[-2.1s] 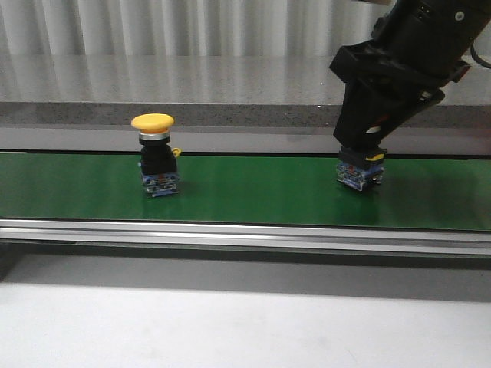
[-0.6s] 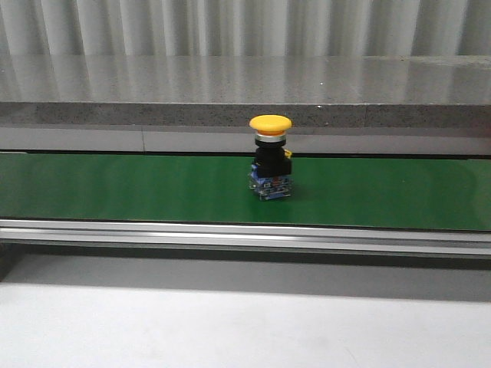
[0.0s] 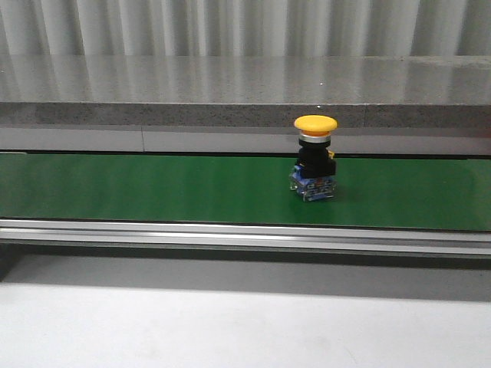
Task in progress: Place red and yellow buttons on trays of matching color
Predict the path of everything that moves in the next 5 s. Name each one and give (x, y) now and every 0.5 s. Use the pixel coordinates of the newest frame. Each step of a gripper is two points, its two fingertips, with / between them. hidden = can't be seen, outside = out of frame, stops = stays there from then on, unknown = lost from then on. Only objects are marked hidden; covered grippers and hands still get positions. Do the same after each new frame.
yellow push button: (315, 158) (352, 159) (391, 160) (431, 160) (473, 161) (487, 163) hidden hidden hidden hidden hidden
robot's right gripper: outside outside outside outside (487, 109)/outside (489, 136)/outside outside outside outside outside outside

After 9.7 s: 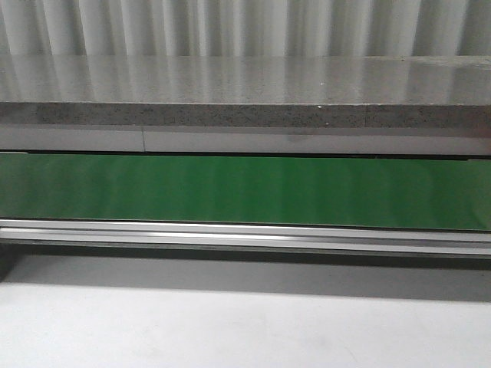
red push button: hidden hidden hidden hidden (20, 156) (52, 156) (89, 157) (127, 157) (164, 158) (201, 159) (238, 159)

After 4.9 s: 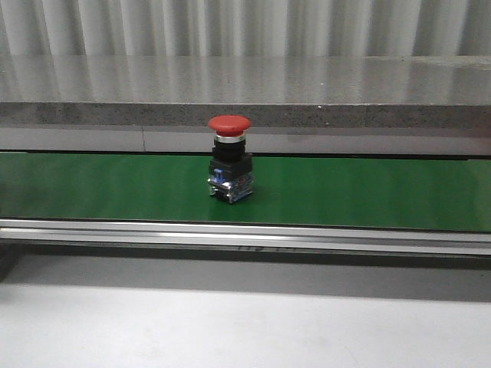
red push button: (230, 159) (270, 160) (310, 160) (350, 161) (391, 162) (425, 163) hidden hidden hidden hidden hidden
yellow push button: hidden hidden hidden (73, 160) (110, 160) (149, 161) (188, 162) (227, 163) (266, 163) (306, 164) (347, 165)
robot's right gripper: outside outside outside outside (421, 122)/(480, 117) (408, 143)/(437, 140) outside outside outside outside outside

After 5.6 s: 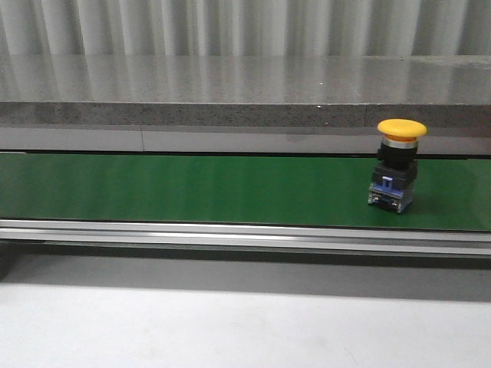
yellow push button: (397, 166) (440, 167) (469, 167) hidden hidden hidden hidden hidden hidden hidden hidden

